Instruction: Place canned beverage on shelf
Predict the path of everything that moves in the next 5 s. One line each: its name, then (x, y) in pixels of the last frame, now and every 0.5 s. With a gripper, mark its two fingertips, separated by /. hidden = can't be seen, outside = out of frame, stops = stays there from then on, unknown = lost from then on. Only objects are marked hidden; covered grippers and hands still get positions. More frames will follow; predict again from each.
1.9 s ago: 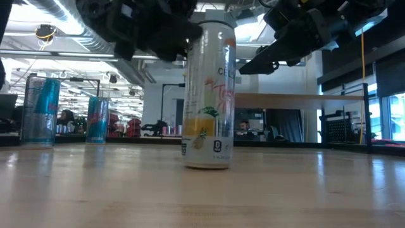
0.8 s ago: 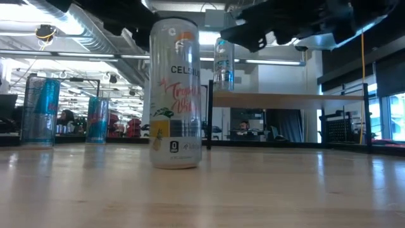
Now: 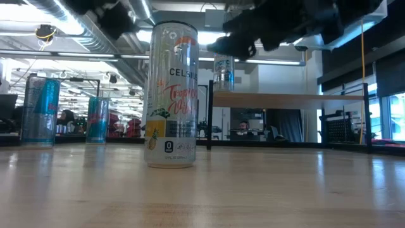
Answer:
white Celsius Tropical Vibe can: (172, 94) (174, 95) (183, 96) (184, 96) (184, 96) (184, 96) (183, 96) (193, 87) (247, 41) (255, 46) (250, 61)
robot's left gripper: (139, 32)/(118, 5) (145, 88)/(124, 70) (172, 94)/(161, 81) (171, 100)/(164, 91) (171, 100)/(163, 92) (171, 100)/(164, 93) (170, 101)/(164, 94) (168, 105)/(161, 99) (168, 105)/(160, 99) (166, 104)/(160, 95) (164, 103)/(156, 94)
robot's right gripper: (223, 30)/(209, 49) (203, 50)/(195, 64) (203, 60)/(196, 71) (224, 41)/(211, 58) (206, 19)/(191, 45) (193, 21)/(178, 48) (176, 43)/(165, 66) (177, 50)/(170, 62) (235, 16)/(230, 24) (250, 28)/(247, 33) (238, 46)/(237, 52)

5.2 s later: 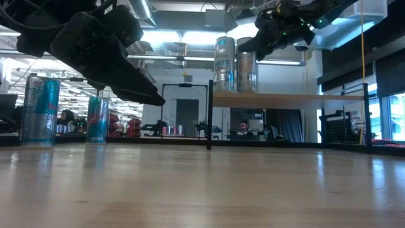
robot's left gripper: (164, 104)/(156, 94) (165, 103)/(156, 94) (165, 103)/(156, 94) (165, 103)/(157, 93) (171, 76)/(165, 56) (222, 61)/(224, 28) (204, 61)/outside (199, 73)/(204, 10) (200, 73)/(205, 10) (202, 73)/(210, 17) (204, 53)/outside
robot's right gripper: (239, 48)/(237, 53) (238, 54)/(237, 60) (240, 39)/(239, 50) (270, 9)/(266, 30) outside/(333, 14) outside outside outside outside outside outside

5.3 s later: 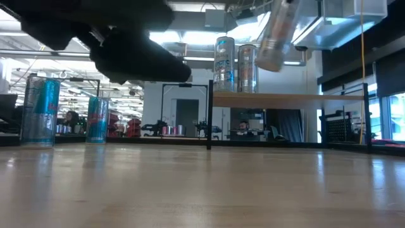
white Celsius Tropical Vibe can: (280, 28) (263, 45) (254, 63) (272, 79) (323, 116) (364, 143) (366, 144) (362, 142) (315, 125) (250, 104) (240, 101)
robot's left gripper: (191, 75)/(174, 29) (170, 106)/(148, 102) (155, 130)/(129, 128) (157, 125)/(131, 120) (157, 125)/(129, 120) (164, 111)/(139, 100) (171, 109)/(162, 95) (170, 105)/(164, 92) (175, 98)/(172, 86) (174, 91)/(172, 79) (174, 90)/(173, 78)
robot's right gripper: (287, 4)/(280, 12) (264, 35)/(263, 40) (256, 46)/(256, 50) (251, 44)/(251, 50) (273, 45)/(273, 55) (321, 68)/(313, 72) (363, 129)/(349, 120) (369, 161)/(355, 150) (313, 135)/(306, 135) (232, 97)/(228, 102) (224, 108)/(218, 113)

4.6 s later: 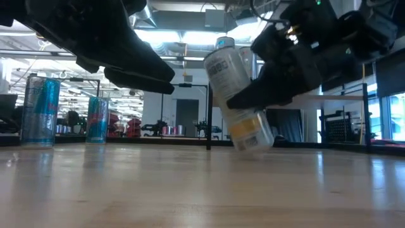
white Celsius Tropical Vibe can: (239, 100) (240, 101) (249, 104) (249, 104) (239, 104) (229, 104) (222, 103) (219, 105) (218, 106) (215, 105) (220, 103)
robot's left gripper: (174, 91)/(173, 79) (174, 90)/(173, 78) (193, 91)/(200, 77) (244, 81)/(249, 46) (259, 95)/(270, 73) (251, 101)/(263, 83) (235, 112)/(249, 100) (216, 107)/(231, 102) (217, 99)/(229, 92) (216, 97)/(232, 95) (202, 97)/(217, 100)
robot's right gripper: (227, 103)/(224, 107) (228, 112)/(220, 118) (268, 98)/(249, 105) (277, 86)/(266, 88) (252, 89)/(246, 89) (235, 85)/(236, 86) (237, 90)/(234, 93) (245, 84)/(236, 90) (240, 91)/(243, 86) (224, 87)/(225, 88) (231, 79)/(228, 84)

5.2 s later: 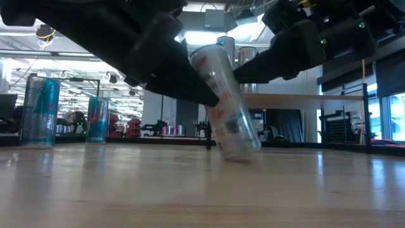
white Celsius Tropical Vibe can: (225, 102) (224, 103) (213, 103) (215, 104) (215, 104) (215, 104) (215, 104) (216, 79) (252, 40) (262, 40) (258, 50)
robot's left gripper: (202, 96)/(217, 99) (202, 95)/(217, 98) (204, 78)/(217, 76) (204, 82)/(213, 78) (171, 67)/(169, 57) (168, 83)/(165, 76) (163, 79)/(157, 70) (164, 79)/(158, 70) (164, 78)/(159, 68) (170, 81)/(168, 73) (168, 80)/(164, 72)
robot's right gripper: (233, 76)/(228, 82) (232, 77)/(229, 83) (234, 81)/(230, 86) (236, 81)/(230, 86) (245, 23)/(234, 50) (211, 34)/(209, 54) (212, 60)/(211, 76) (216, 64)/(214, 71) (260, 1)/(256, 13) (264, 18)/(263, 23) (254, 42)/(252, 46)

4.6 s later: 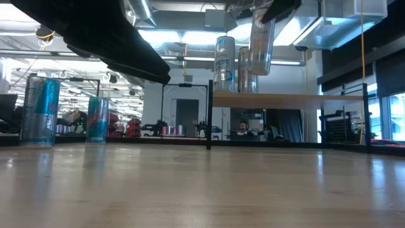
white Celsius Tropical Vibe can: (262, 42) (257, 52) (253, 61) stops
robot's left gripper: (170, 81)/(168, 73) (168, 80)/(164, 72) (168, 80)/(164, 72) (168, 80)/(164, 72) (168, 80)/(164, 73) (168, 80)/(164, 72) (177, 76)/(176, 67) (163, 30)/(159, 13) (134, 67)/(130, 62) (140, 80)/(142, 74) (132, 122)/(137, 122)
robot's right gripper: (262, 22)/(261, 28) (252, 43)/(251, 48) (251, 46)/(250, 50) (250, 45)/(248, 51) (252, 29)/(251, 37) (254, 8)/(248, 21) outside/(253, 1) (294, 13)/(258, 36) (277, 31)/(241, 49) (272, 31)/(238, 48) (268, 35)/(236, 51)

